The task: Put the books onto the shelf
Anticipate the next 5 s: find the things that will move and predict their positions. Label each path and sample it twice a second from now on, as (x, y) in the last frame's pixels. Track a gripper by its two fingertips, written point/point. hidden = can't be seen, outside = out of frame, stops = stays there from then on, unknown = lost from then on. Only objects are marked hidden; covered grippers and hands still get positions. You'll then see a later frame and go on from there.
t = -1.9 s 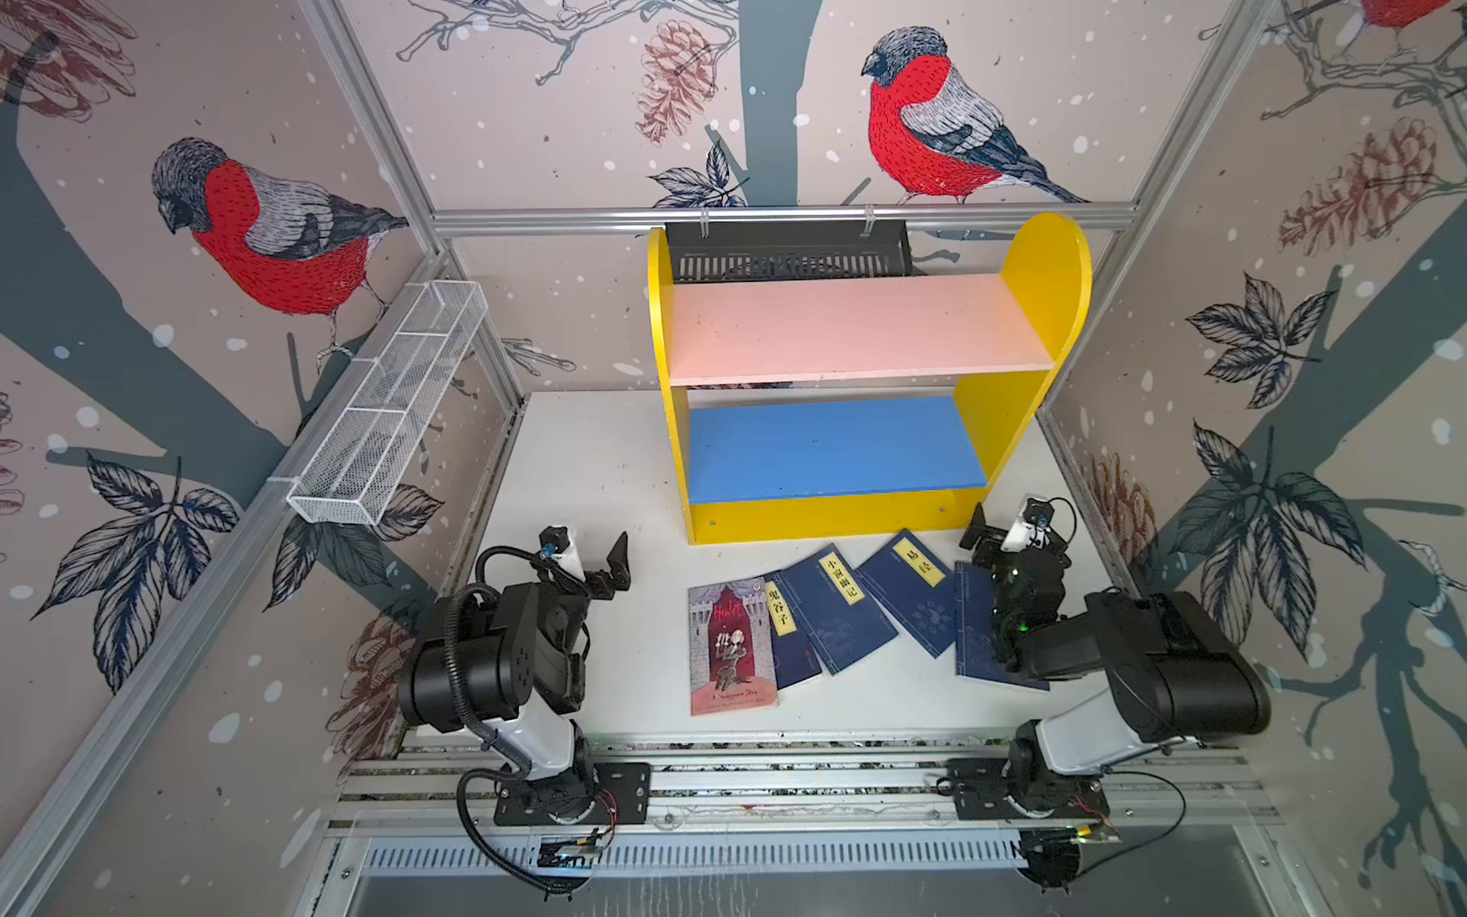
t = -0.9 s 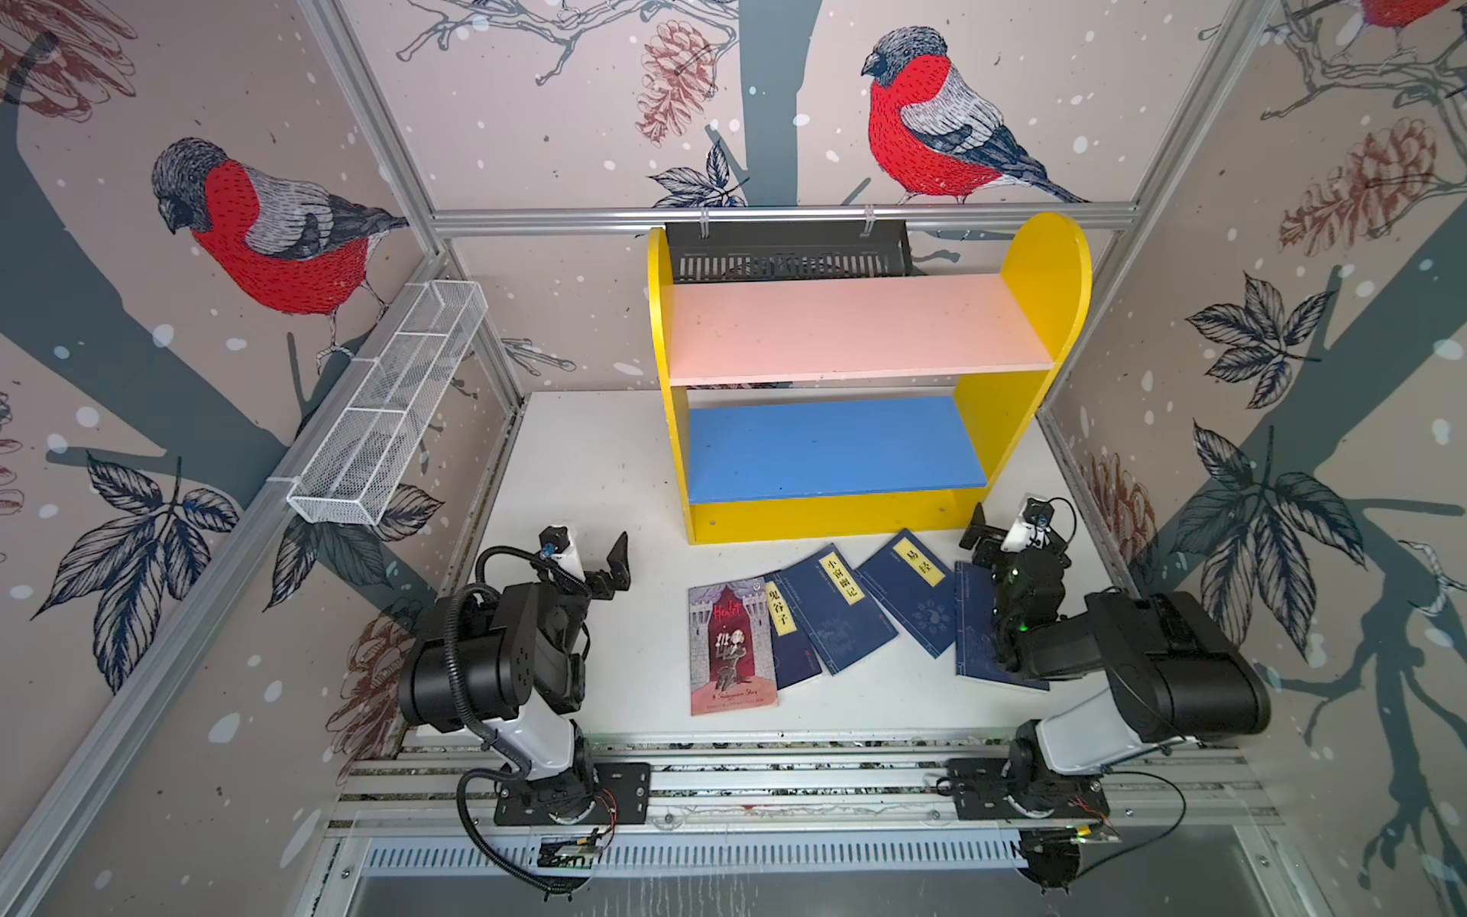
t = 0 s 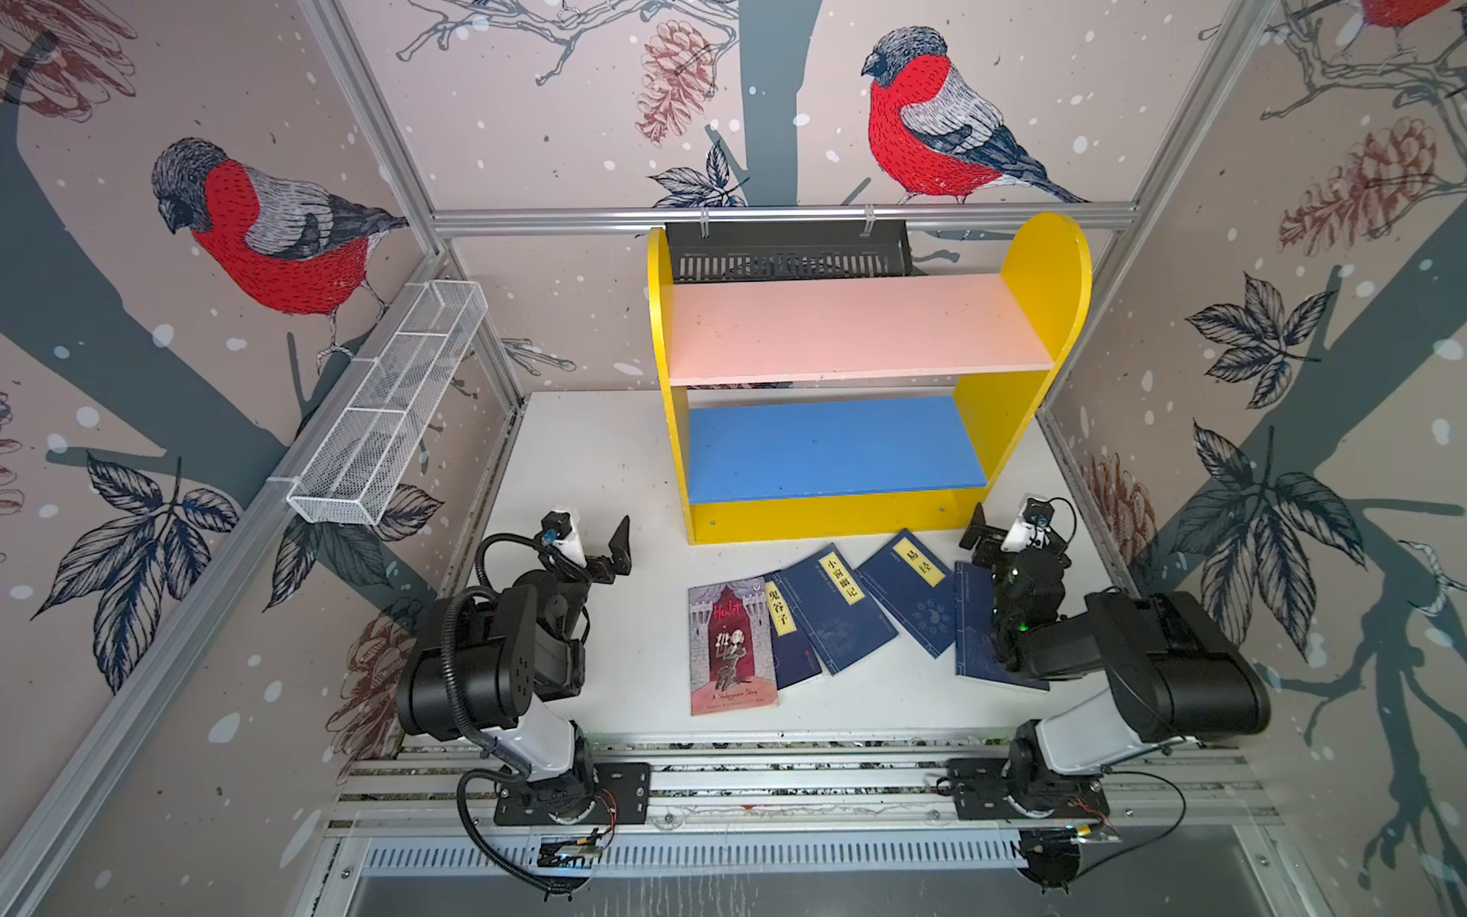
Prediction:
robot's left gripper: (574, 513)/(627, 519) (581, 515)/(634, 522) (568, 470)/(625, 482) (567, 468)/(622, 474) (608, 533)/(650, 521) (641, 579)/(672, 557) (658, 605)/(689, 583) (674, 625)/(705, 605) (685, 622)/(712, 607) (682, 620)/(712, 604) (676, 590)/(708, 581)
robot's right gripper: (983, 503)/(1040, 517) (998, 488)/(1058, 505) (969, 482)/(1028, 500) (868, 540)/(914, 537) (795, 614)/(828, 599) (761, 639)/(790, 628) (748, 636)/(776, 630) (743, 626)/(767, 623) (738, 621)/(756, 620) (746, 615)/(750, 615) (754, 604)/(755, 604)

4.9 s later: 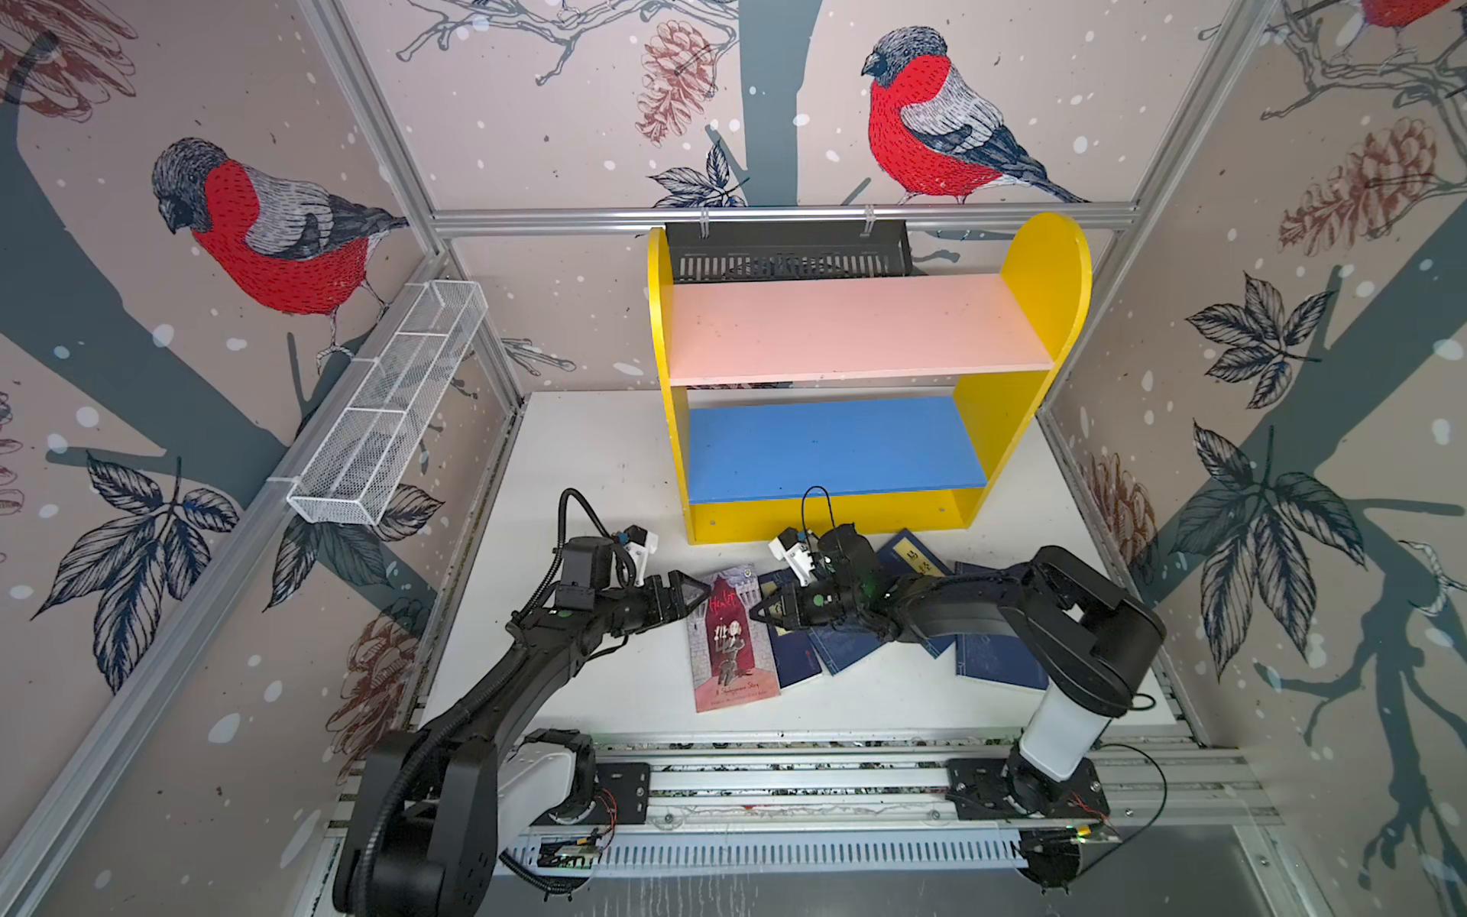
pink illustrated book: (731, 637) (754, 603) (758, 592) (762, 582) (765, 570) (748, 533) (730, 499) (722, 491) (714, 483) (725, 458) (765, 457)
robot's left gripper: (679, 603)/(710, 591) (667, 535)/(703, 542) (701, 548)/(723, 559) (727, 560)/(739, 568) (740, 562)/(741, 562) (732, 532)/(733, 533) (694, 490)/(695, 490) (689, 489)/(689, 489) (686, 487)/(686, 487) (683, 486)/(685, 488) (693, 466)/(701, 482)
robot's right gripper: (752, 610)/(753, 610) (774, 577)/(775, 577) (809, 557)/(809, 556) (808, 555)/(808, 554) (793, 550)/(793, 549) (829, 531)/(837, 518) (815, 580)/(819, 563) (770, 580)/(774, 565) (740, 544)/(743, 537) (752, 516)/(752, 516) (812, 502)/(812, 502)

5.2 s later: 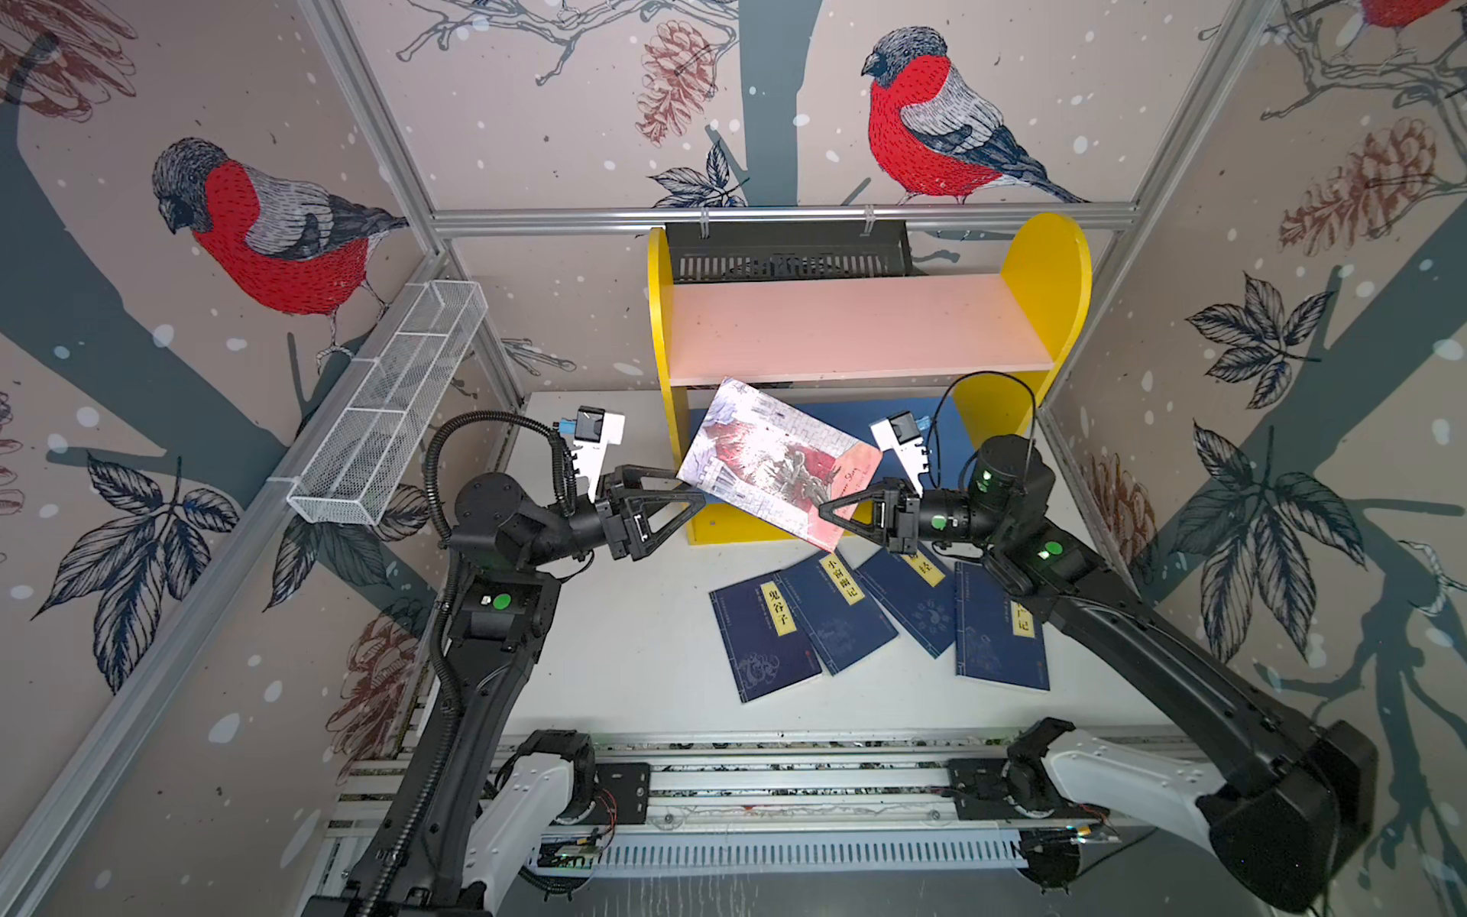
pink illustrated book: (779, 465) (770, 488) (760, 477) (749, 435) (751, 428) (764, 389) (768, 351) (762, 318) (758, 313) (769, 321) (774, 323)
robot's left gripper: (692, 475)/(701, 496) (691, 492)/(699, 505) (698, 483)/(698, 484) (688, 447)/(689, 447) (691, 448)/(691, 448) (688, 444)/(690, 445) (672, 434)/(686, 442) stops
robot's right gripper: (819, 518)/(819, 517) (816, 537)/(815, 536) (807, 534)/(802, 520) (816, 512)/(812, 503) (814, 484)/(812, 482) (815, 452)/(815, 451) (834, 385)/(835, 385) (815, 352)/(815, 353) (811, 346)/(812, 347) (821, 345)/(824, 348) (829, 351)/(831, 353)

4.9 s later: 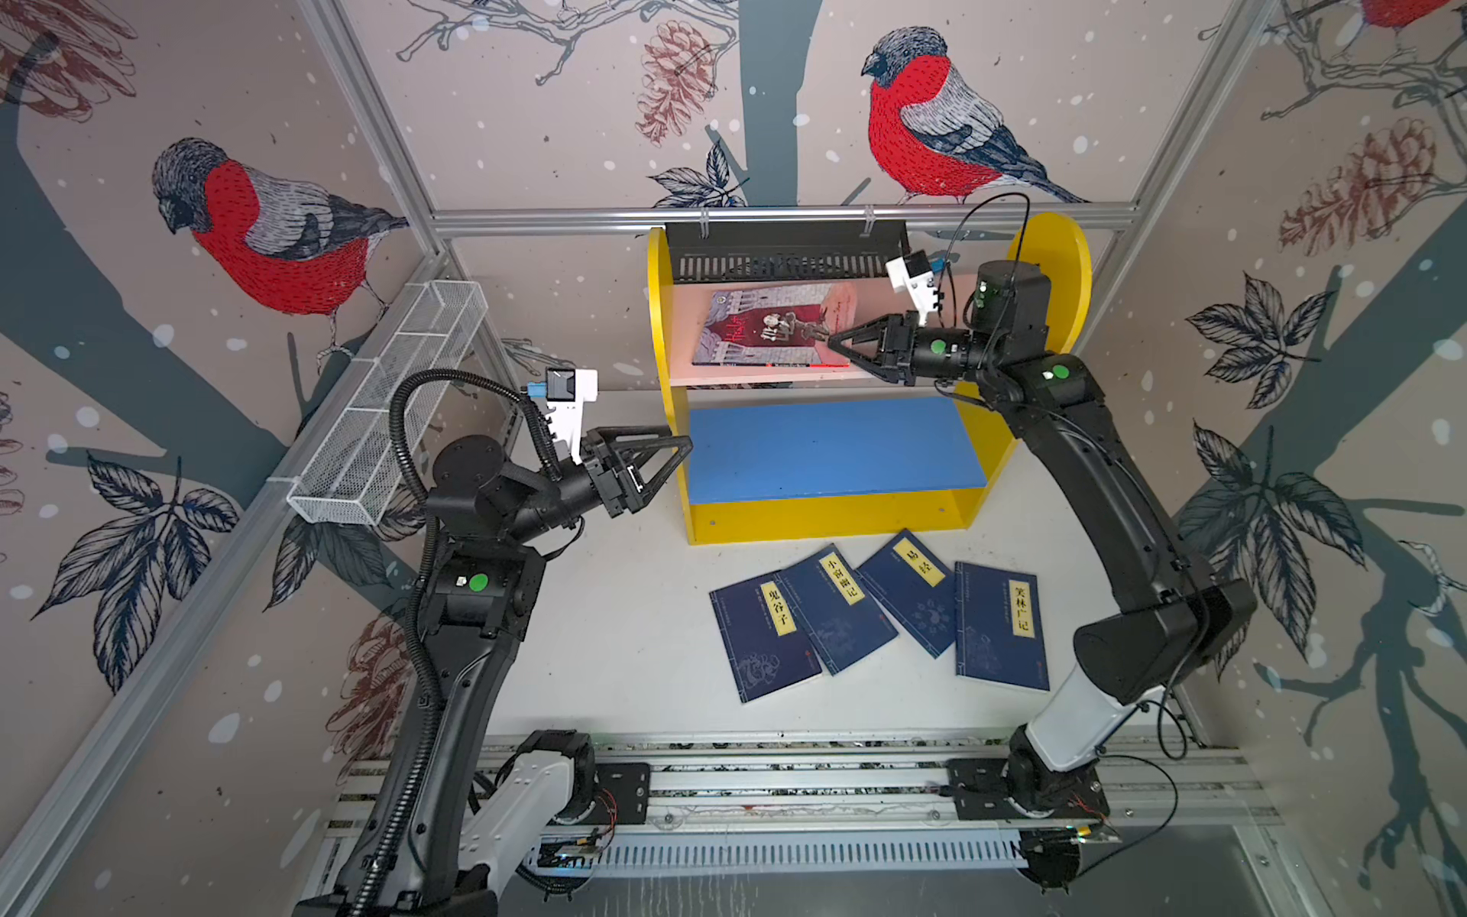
pink illustrated book: (775, 323) (768, 325) (764, 336) (762, 335) (760, 335) (757, 336) stops
robot's left gripper: (669, 428)/(688, 440) (669, 431)/(688, 444) (669, 430)/(688, 444) (664, 420)/(684, 432) (658, 411)/(679, 422) (621, 383)/(659, 395) (628, 400)/(676, 425) (642, 400)/(690, 426) (649, 388)/(695, 411) (646, 381)/(690, 402) (644, 376)/(688, 400)
robot's right gripper: (828, 350)/(830, 353) (827, 357)/(828, 358) (821, 358)/(822, 360) (820, 353)/(821, 354) (819, 339)/(823, 346) (811, 324)/(824, 338) (796, 325)/(822, 335) (807, 328)/(840, 335) (798, 343)/(831, 346) (789, 356)/(819, 357) (802, 350)/(835, 353)

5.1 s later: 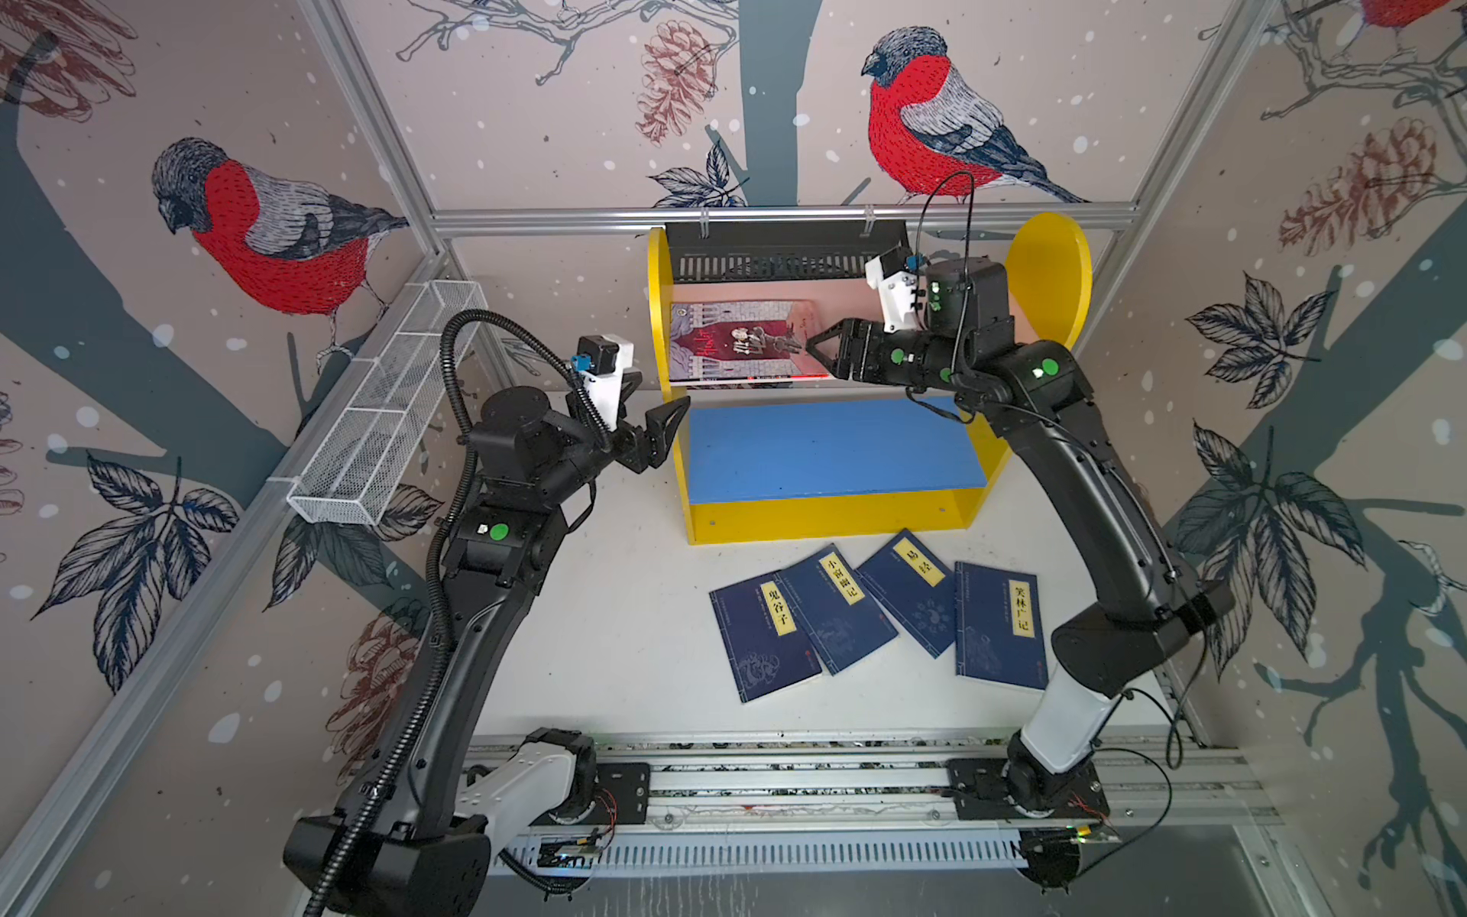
robot's left gripper: (643, 376)/(687, 399) (639, 365)/(682, 390) (643, 367)/(682, 391) (641, 366)/(679, 387) (641, 363)/(678, 383) (642, 361)/(676, 380) (635, 358)/(676, 379) (637, 405)/(681, 423) (660, 506)/(694, 505) (670, 577)/(699, 564) (675, 525)/(705, 525)
robot's right gripper: (805, 350)/(837, 353) (825, 405)/(872, 393) (824, 378)/(876, 367) (817, 377)/(869, 365) (815, 379)/(867, 367) (811, 378)/(863, 365) (809, 378)/(863, 363) (840, 393)/(888, 379) (866, 525)/(896, 515) (837, 575)/(866, 571) (831, 441)/(876, 428)

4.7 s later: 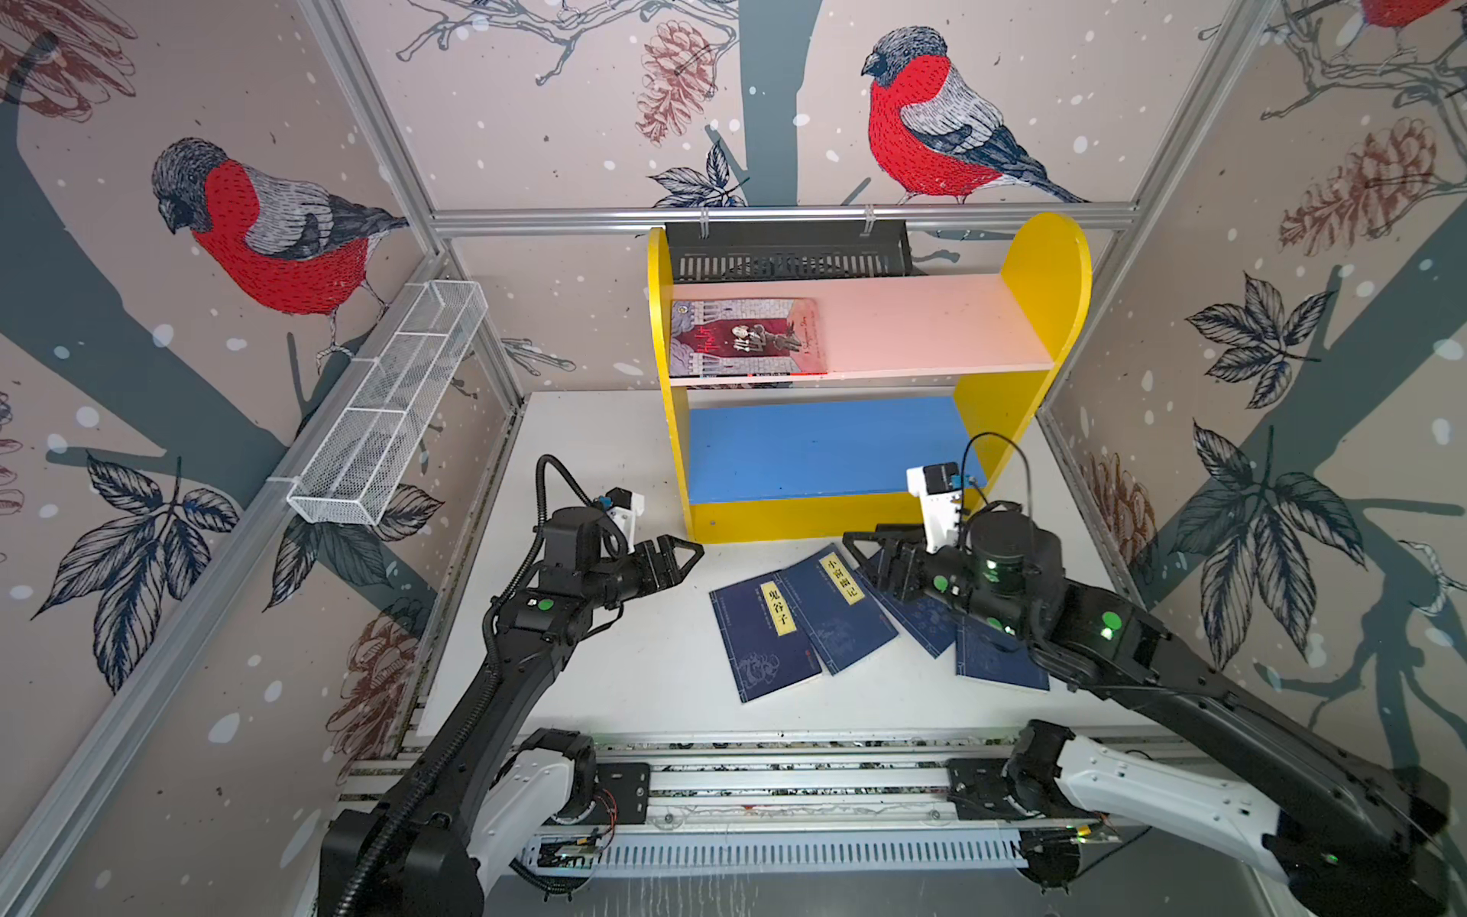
robot's left gripper: (673, 560)/(701, 550) (674, 512)/(705, 518) (674, 514)/(706, 521) (676, 516)/(707, 523) (676, 518)/(707, 525) (676, 517)/(707, 524) (675, 517)/(706, 524) (675, 516)/(706, 524) (674, 516)/(706, 524) (674, 519)/(706, 525) (682, 569)/(709, 561)
robot's right gripper: (843, 538)/(870, 530) (823, 397)/(875, 385) (820, 376)/(871, 361) (815, 375)/(866, 359) (811, 377)/(862, 359) (805, 359)/(854, 342) (791, 370)/(836, 355) (784, 375)/(825, 359) (779, 378)/(820, 362) (819, 361)/(867, 345) (839, 531)/(874, 509)

